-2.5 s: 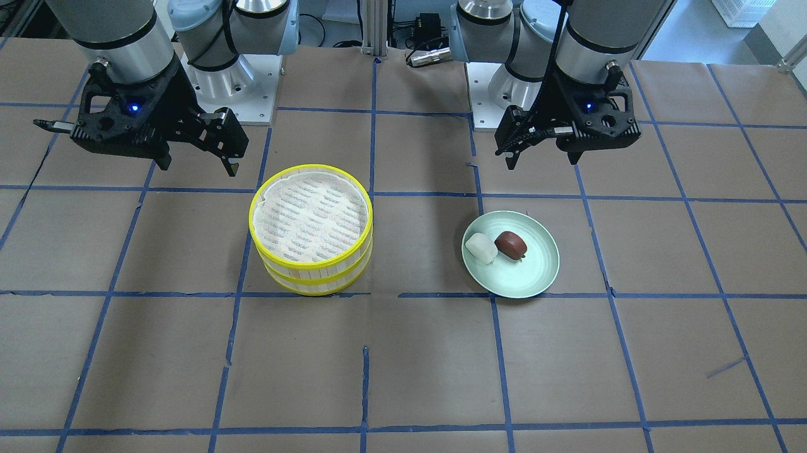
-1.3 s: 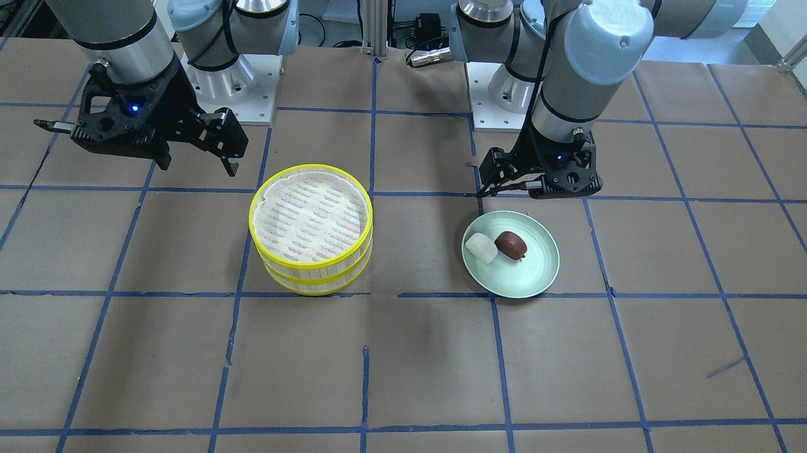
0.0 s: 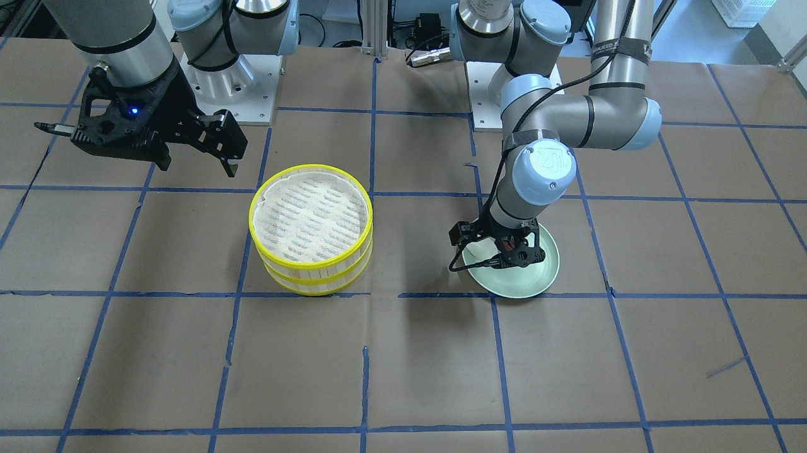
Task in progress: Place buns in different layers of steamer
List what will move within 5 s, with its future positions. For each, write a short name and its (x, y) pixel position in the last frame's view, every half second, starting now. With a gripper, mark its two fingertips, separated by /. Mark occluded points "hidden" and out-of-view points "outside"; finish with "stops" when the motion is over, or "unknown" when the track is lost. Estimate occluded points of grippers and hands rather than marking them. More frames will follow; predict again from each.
yellow-rimmed steamer layer: (311, 221) (311, 221) (311, 221) (311, 221) (311, 221) (311, 221) (303, 212) (294, 202) (253, 187) (187, 169) (182, 166)
robot's left gripper: (502, 237)/(462, 244) (495, 242)/(465, 247) (484, 244)/(478, 245) (484, 246)/(484, 246) (493, 244)/(477, 247) (503, 242)/(464, 249) (500, 242)/(463, 250) (482, 244)/(475, 246) (485, 249)/(483, 249) (477, 228)/(474, 228) (412, 203)/(410, 203)
robot's right gripper: (232, 172)/(171, 166) (232, 171)/(171, 165) (232, 171)/(170, 165) (238, 173)/(179, 167) (260, 202)/(210, 199) (271, 208)/(226, 207) (265, 208)/(241, 208) (251, 208)/(247, 208) (188, 177)/(183, 177) (112, 166)/(107, 166) (104, 164)/(99, 164)

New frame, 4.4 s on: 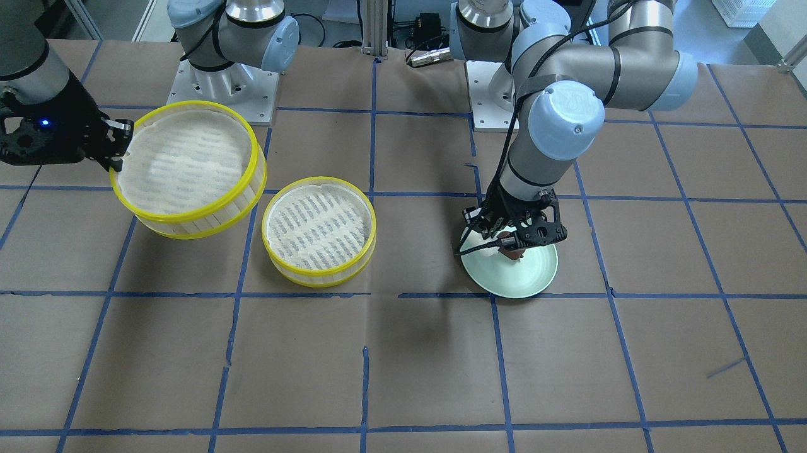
yellow-rimmed steamer layer: (188, 170) (183, 167) (178, 164) (183, 164) (201, 168) (218, 172) (245, 183) (277, 199) (309, 214) (315, 216) (316, 215)
white bun: hidden hidden hidden (333, 230) (321, 238) (309, 246) hidden hidden hidden hidden hidden
robot's left gripper: (486, 235)/(483, 236) (430, 208)/(427, 209) (362, 207)/(360, 208) (330, 220)/(328, 220) (345, 214)/(314, 219) (412, 235)/(361, 234) (506, 244)/(460, 247) (528, 235)/(489, 248) (523, 225)/(488, 244) stops
robot's right gripper: (122, 167)/(117, 168) (105, 164)/(100, 165) (104, 162)/(99, 163) (105, 162)/(100, 162) (109, 161)/(104, 162) (134, 164)/(130, 164) (214, 194)/(209, 194) (257, 210)/(253, 210) stops

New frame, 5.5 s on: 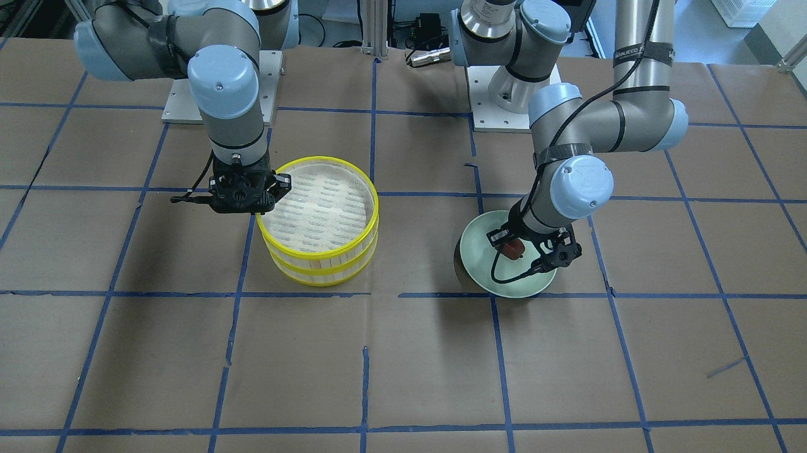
brown bun: (509, 244) (493, 245) (477, 246) (449, 243) (364, 224) (319, 218) (313, 226) (308, 234) stops
robot's left gripper: (516, 230)/(494, 241) (511, 240)/(508, 242) (508, 246)/(505, 247) (440, 231)/(437, 232) (345, 204)/(342, 205) (322, 200)/(305, 205) (373, 215)/(321, 220) (511, 249)/(459, 252) (611, 188)/(558, 190) (631, 150)/(575, 152) (634, 148)/(575, 148)
robot's right gripper: (261, 211)/(256, 211) (252, 205)/(210, 204) (217, 162)/(153, 159) (212, 160)/(147, 157) (214, 159)/(150, 157) (216, 160)/(152, 157) (218, 161)/(155, 158) (238, 166)/(175, 162) stops

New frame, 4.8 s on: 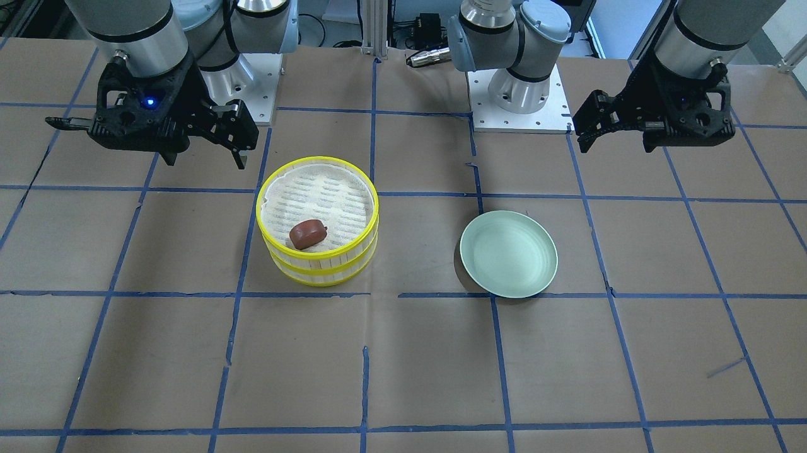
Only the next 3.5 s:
robot's left gripper: (641, 148)/(582, 149) (609, 154)/(549, 151) (600, 156)/(540, 151) (597, 155)/(537, 151) (593, 152)/(534, 152) stops

